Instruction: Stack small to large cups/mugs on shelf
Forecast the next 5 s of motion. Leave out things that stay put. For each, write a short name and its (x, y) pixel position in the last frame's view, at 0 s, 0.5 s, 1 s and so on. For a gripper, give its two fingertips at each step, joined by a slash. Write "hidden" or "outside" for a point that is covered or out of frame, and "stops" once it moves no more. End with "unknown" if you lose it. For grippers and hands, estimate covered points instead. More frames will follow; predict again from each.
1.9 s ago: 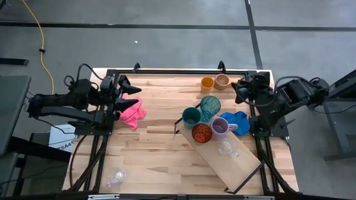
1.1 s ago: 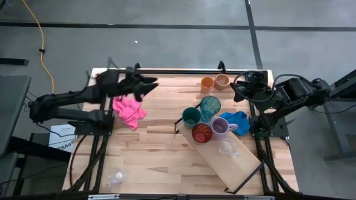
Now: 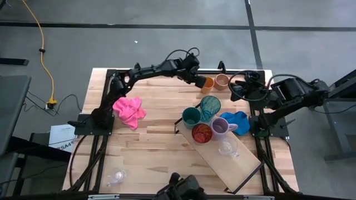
small orange cup: (207, 85) (209, 84) (210, 84) (210, 84) (210, 84) (210, 84) (210, 84) (209, 84) (208, 84) (205, 81) (198, 74)
robot's left gripper: (196, 81)/(202, 84) (196, 81)/(202, 83) (189, 71)/(195, 74) (187, 50)/(190, 57) (179, 71)/(179, 79) (160, 64)/(159, 72) (150, 63)/(148, 72) (147, 69)/(147, 75) (148, 74)/(148, 74) (145, 73)/(145, 73) (144, 76)/(144, 76)
robot's right gripper: (229, 84)/(235, 82) (228, 82)/(234, 80) (229, 76)/(236, 75) (233, 72)/(241, 72) (224, 75)/(231, 74) (214, 85)/(220, 87) (210, 85)/(216, 88) (210, 86)/(215, 89) (212, 87)/(213, 88) (216, 85)/(216, 85) (225, 62)/(225, 62)

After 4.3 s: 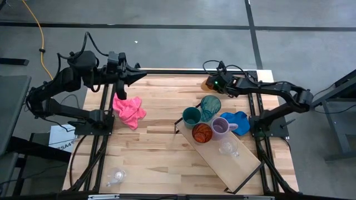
small orange cup: (207, 84) (200, 77) (193, 70) (186, 62) (162, 88) (162, 98) (165, 103) (167, 104) (168, 105) (170, 106) (170, 107)
robot's left gripper: (147, 73)/(147, 74) (142, 73)/(142, 73) (147, 81)/(147, 81) (143, 80)/(143, 80) stops
robot's right gripper: (214, 86)/(214, 86) (222, 74)/(222, 74) (220, 57)/(220, 57) (193, 61)/(193, 61) (169, 84)/(169, 84) (166, 96)/(166, 96) (170, 100)/(170, 100) (171, 102)/(171, 102) (171, 102)/(172, 101) stops

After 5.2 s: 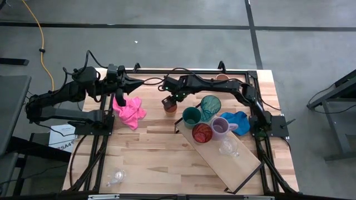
robot's left gripper: (144, 82)/(144, 82) (144, 82)/(144, 82) (144, 82)/(144, 82) (144, 82)/(144, 82) (144, 78)/(144, 84) (146, 77)/(147, 86) (166, 90)/(171, 96) (162, 95)/(169, 100) (162, 97)/(169, 102) (162, 100)/(169, 105) (164, 102)/(166, 103)
robot's right gripper: (171, 103)/(176, 100) (181, 85)/(186, 78) (212, 82)/(216, 76) (229, 81)/(230, 74) (228, 83)/(229, 76) (228, 82)/(228, 81) stops

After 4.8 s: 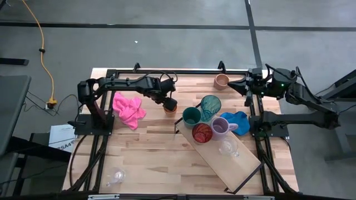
small orange cup: (170, 108) (159, 120) (148, 132) (139, 151) (159, 175) (197, 166) (207, 158) (212, 154) (212, 154) (211, 155) (209, 155)
robot's left gripper: (163, 101)/(168, 104) (164, 102)/(164, 102) (146, 93)/(146, 94) (135, 144)/(135, 144) (158, 169)/(158, 169) (195, 153)/(195, 153) (204, 150)/(204, 150) (205, 145)/(205, 145) (204, 149)/(204, 149) stops
robot's right gripper: (228, 84)/(228, 84) (228, 84)/(228, 84) (228, 84)/(228, 84) (227, 85)/(227, 85) (227, 86)/(227, 86) (227, 86)/(227, 86) (238, 91)/(238, 91) (238, 109)/(238, 109) (238, 127)/(238, 127) (237, 127)/(237, 127) (232, 139)/(232, 139)

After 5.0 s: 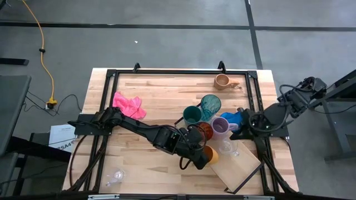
robot's left gripper: (202, 148)/(202, 148) (203, 147)/(203, 148) (203, 146)/(204, 147) (205, 146)/(206, 147) (205, 146)/(206, 147) (204, 146)/(205, 147) (204, 146)/(205, 147) (205, 146)/(205, 147) (203, 144)/(207, 149) (202, 143)/(208, 150) (201, 141)/(206, 148)

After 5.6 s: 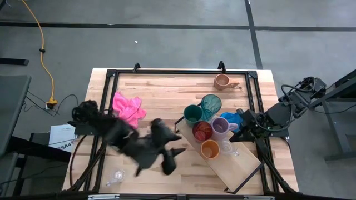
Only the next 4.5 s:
robot's left gripper: (182, 138)/(186, 148) (168, 146)/(170, 156) (160, 122)/(158, 131) (145, 102)/(143, 110) (146, 99)/(145, 106) (146, 97)/(144, 105) stops
robot's right gripper: (232, 141)/(232, 141) (228, 136)/(228, 136) (224, 126)/(224, 126) (228, 116)/(228, 116) (242, 110)/(242, 110) (242, 104)/(242, 104) (239, 88)/(239, 88) (240, 84)/(240, 84) (235, 76)/(235, 76) (228, 84)/(229, 85)

